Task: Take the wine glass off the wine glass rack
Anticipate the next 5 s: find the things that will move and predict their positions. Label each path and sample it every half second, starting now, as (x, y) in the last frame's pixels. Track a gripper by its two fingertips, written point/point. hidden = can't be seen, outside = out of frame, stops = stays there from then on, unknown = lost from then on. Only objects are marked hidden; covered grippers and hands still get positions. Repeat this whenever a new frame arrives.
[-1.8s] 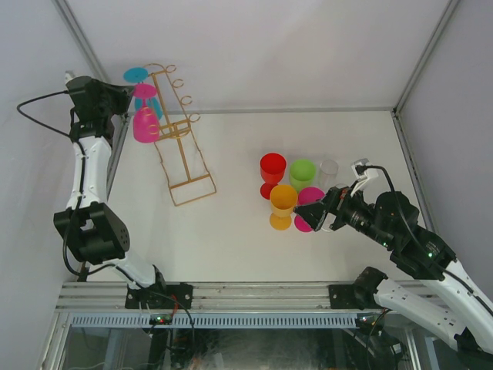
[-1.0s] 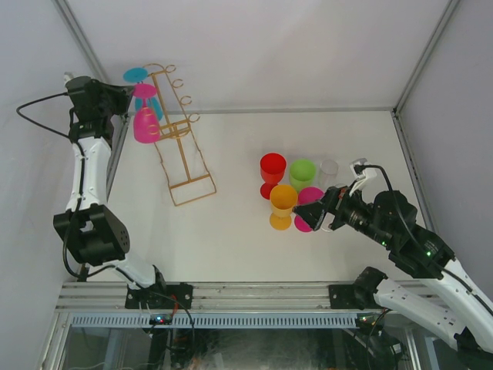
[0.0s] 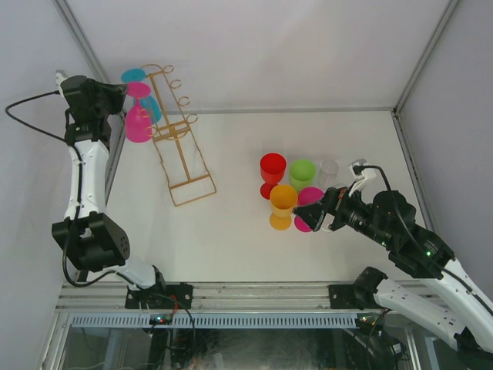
pink plastic wine glass: (138, 117) (136, 117) (131, 115) (120, 114) (107, 128) (110, 165) (139, 215) (164, 237) (198, 238) (229, 222) (234, 212)
robot's left gripper: (126, 86)/(126, 86) (124, 86)/(124, 86) (120, 83)/(120, 83) (111, 82)/(111, 82) (99, 95)/(99, 95) (108, 134)/(108, 134) (142, 187)/(142, 187) (173, 217)/(173, 217) (211, 226)/(211, 226) (237, 209)/(237, 209) (237, 202)/(237, 202)
robot's right gripper: (295, 208)/(316, 202) (295, 208)/(316, 203) (295, 209)/(316, 203) (295, 209)/(316, 203) (296, 207)/(317, 202) (314, 193)/(333, 193) (311, 190)/(327, 190) (294, 191)/(311, 191) (273, 202)/(286, 199) (259, 222)/(268, 215) (251, 220)/(256, 215)

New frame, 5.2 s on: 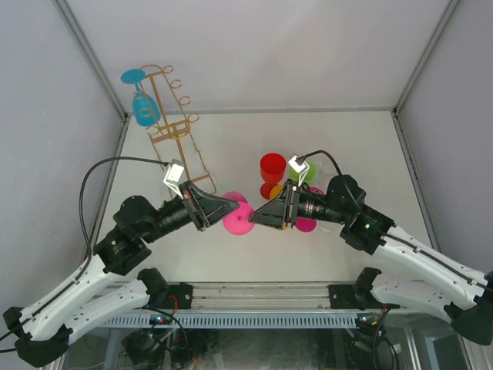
pink plastic wine glass: (236, 211) (236, 211) (244, 212) (253, 205) (253, 201) (250, 198) (244, 195) (248, 210) (259, 230) (262, 237) (263, 236)
robot's left gripper: (238, 203)/(238, 203) (238, 204)/(238, 204) (236, 205)/(241, 210) (247, 217)/(251, 222) (250, 214)/(251, 217) (252, 219)/(252, 220) (244, 221)/(244, 221) (241, 254)/(241, 254) (238, 271)/(238, 271) (237, 277)/(237, 277) (236, 277)/(236, 277)
robot's right gripper: (249, 218)/(252, 215) (247, 218)/(248, 217) (251, 214)/(251, 214) (260, 208)/(260, 208) (259, 208)/(259, 208) (260, 208)/(260, 208) (263, 207)/(266, 203) (294, 184)/(302, 182) (277, 203)/(279, 202) (272, 226)/(270, 223) (272, 229)/(272, 229)

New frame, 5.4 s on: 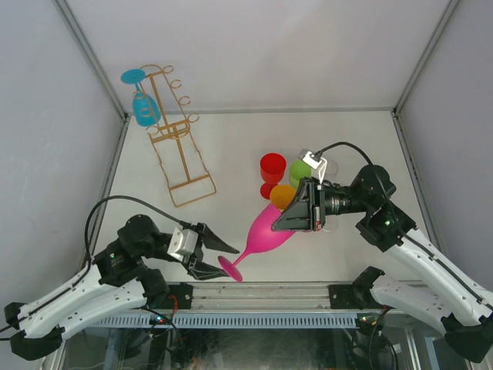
pink plastic wine glass: (264, 236) (268, 217) (276, 208) (276, 217) (275, 230) (276, 234) stops
robot's left gripper: (240, 254)/(236, 273) (224, 217)/(233, 250) (197, 197)/(218, 220) (171, 191)/(198, 199) (161, 197)/(187, 195) (158, 195)/(185, 192) (121, 148)/(145, 133) (117, 113)/(127, 90) (112, 90)/(116, 72) (125, 84)/(127, 76) (126, 80)/(126, 79)
robot's right gripper: (271, 226)/(271, 226) (274, 212)/(274, 212) (277, 205)/(277, 205) (268, 225)/(268, 224) (264, 242)/(264, 241) (263, 241)/(269, 234) (267, 218)/(278, 208) (274, 213)/(287, 203) (276, 209)/(290, 199) stops

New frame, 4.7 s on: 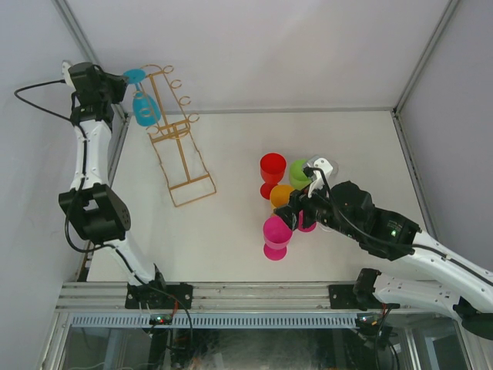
blue plastic wine glass: (143, 103) (135, 101) (121, 100) (108, 100) (111, 128) (162, 175) (207, 213) (236, 238) (247, 241) (254, 242) (247, 235)
robot's left gripper: (126, 81)/(126, 78) (125, 79)/(125, 79) (120, 75)/(120, 75) (107, 70)/(107, 70) (113, 115)/(113, 115) (170, 182)/(170, 182) (201, 233)/(201, 233) (222, 264)/(222, 264) (230, 271)/(230, 271) (226, 275)/(226, 275) (198, 234)/(204, 269)
robot's right gripper: (276, 208)/(289, 199) (277, 209)/(290, 199) (276, 209)/(289, 200) (277, 209)/(290, 200) (280, 205)/(292, 196) (287, 199)/(299, 192) (294, 186)/(304, 183) (274, 203)/(280, 200) (265, 217)/(268, 214) (261, 221)/(261, 221) (243, 217)/(243, 217)

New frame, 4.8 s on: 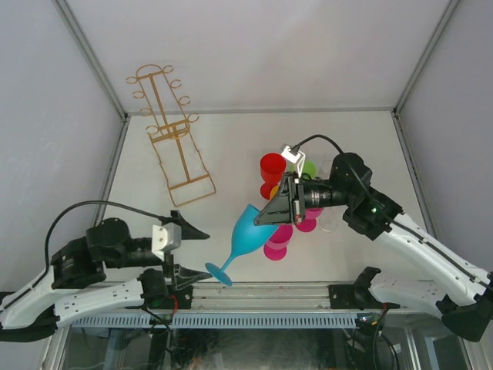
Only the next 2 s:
blue plastic wine glass: (250, 238) (241, 229) (244, 227) stops
robot's left gripper: (211, 238)/(214, 273) (187, 218)/(204, 243) (127, 203)/(151, 207) (126, 198)/(155, 199) (113, 179)/(148, 176)
robot's right gripper: (255, 221)/(255, 221) (229, 223)/(229, 223) (233, 230)/(233, 230) (228, 225)/(243, 208) (306, 160)/(339, 157)

